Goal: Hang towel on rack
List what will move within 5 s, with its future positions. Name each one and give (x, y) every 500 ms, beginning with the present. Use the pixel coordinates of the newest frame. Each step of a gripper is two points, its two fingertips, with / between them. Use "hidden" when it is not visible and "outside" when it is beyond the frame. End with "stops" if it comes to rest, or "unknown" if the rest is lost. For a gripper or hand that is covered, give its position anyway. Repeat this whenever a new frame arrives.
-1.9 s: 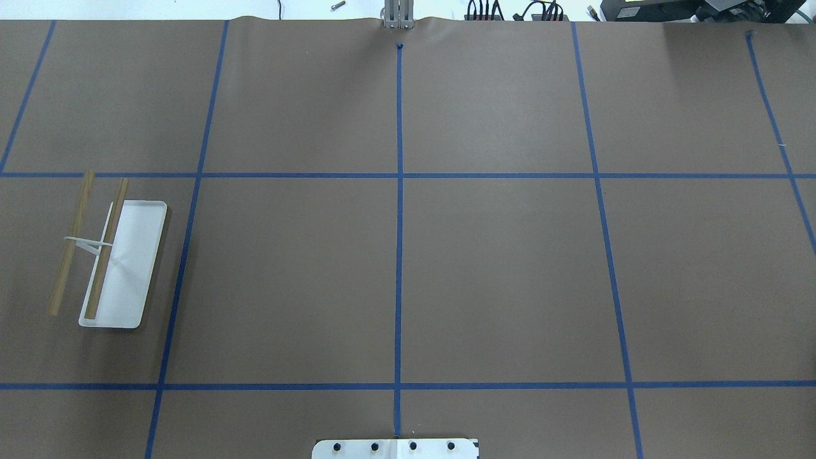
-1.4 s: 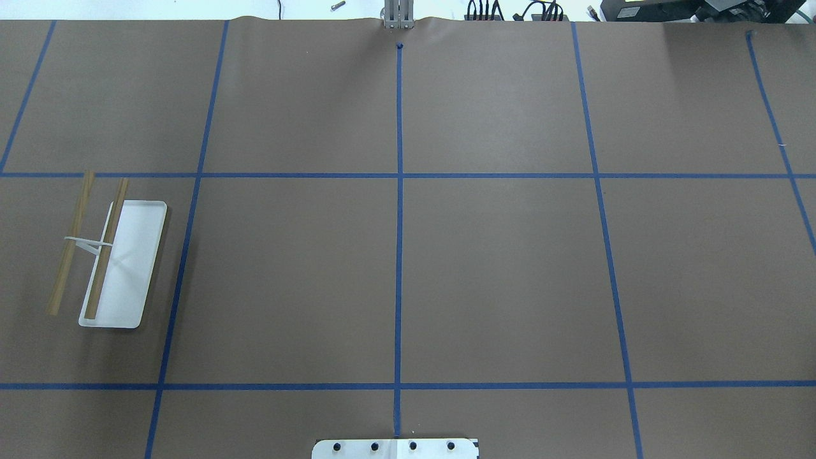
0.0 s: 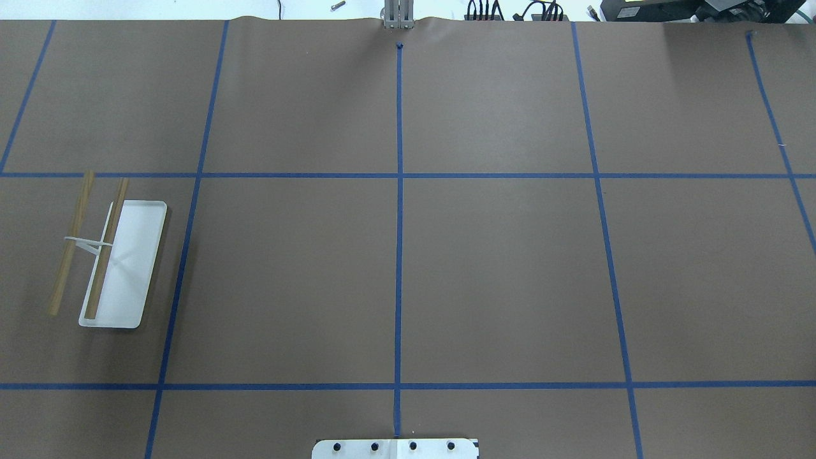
grey and blue towel: hidden hidden hidden (807, 370) (795, 301) (783, 231) (770, 160) (699, 157) (625, 155) (557, 150) (500, 141)
robot's left gripper: outside outside outside outside outside outside outside (37, 80)/(82, 52) (166, 96)/(209, 63) (259, 119)/(300, 82) (307, 126)/(348, 85)
robot's right gripper: outside outside outside outside outside outside outside (723, 149)/(725, 148) (641, 161)/(643, 160) (573, 166)/(575, 164) (524, 154)/(526, 153)

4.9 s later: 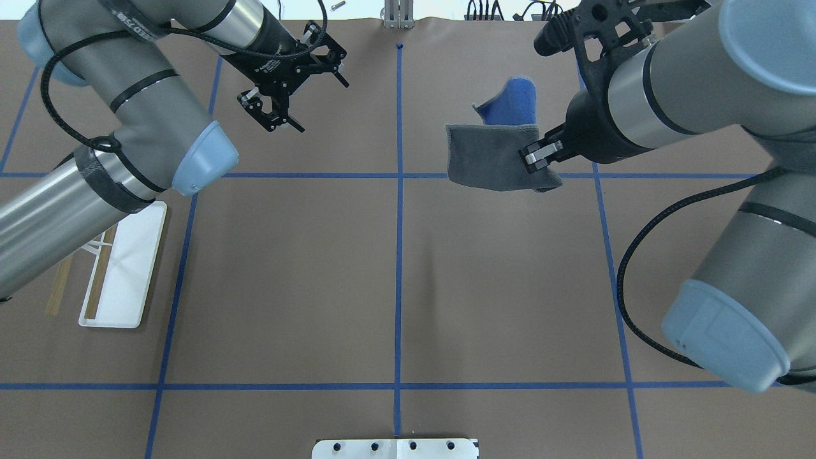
grey and blue towel: (502, 143) (477, 136) (457, 146) (448, 156) (442, 164) (438, 171) (440, 170) (443, 169) (444, 168) (458, 162) (402, 144)
robot's left gripper: (301, 126)/(342, 85) (349, 130)/(390, 88) (380, 132)/(420, 86) (393, 125)/(433, 77) (412, 116)/(453, 68) (426, 122)/(466, 75) (431, 125)/(466, 85) (448, 110)/(454, 104) (450, 107)/(450, 107) (442, 92)/(442, 92) (400, 46)/(400, 46)
robot's right gripper: (527, 157)/(529, 156) (502, 150)/(505, 148) (479, 170)/(481, 168) (479, 176)/(481, 175) (472, 188)/(474, 187) (469, 193)/(471, 191) (474, 194)/(477, 192) (475, 193)/(477, 192) (475, 193)/(478, 191) (485, 204)/(512, 184) (507, 216)/(567, 172)

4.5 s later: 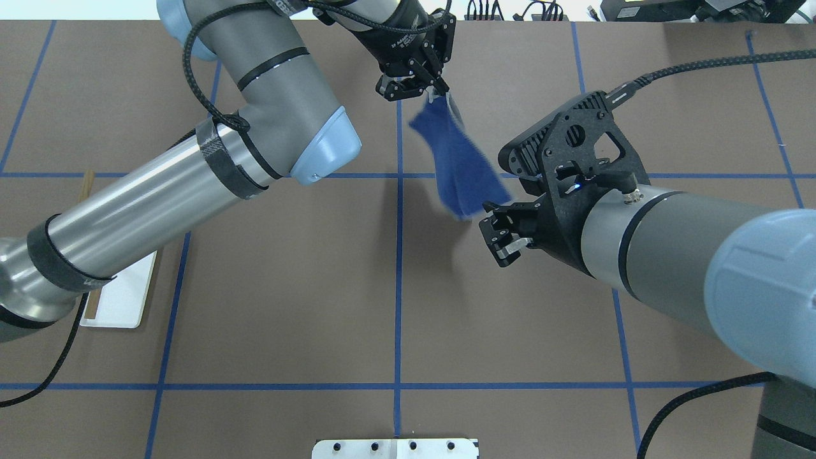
grey and blue towel: (459, 162) (399, 143) (322, 121) (240, 142) (184, 190) (133, 217) (106, 224) (92, 233) (85, 237) (86, 238) (103, 241)
robot's left gripper: (441, 90)/(441, 90) (396, 44)/(396, 44) (288, 37)/(288, 37) (195, 70)/(195, 70) (109, 113)/(109, 113) (69, 139)/(69, 139) (11, 185)/(11, 185) outside outside outside outside
robot's right gripper: (486, 205)/(514, 184) (509, 215)/(570, 171) (608, 166)/(668, 130) (728, 147)/(789, 118) outside outside outside outside outside stops

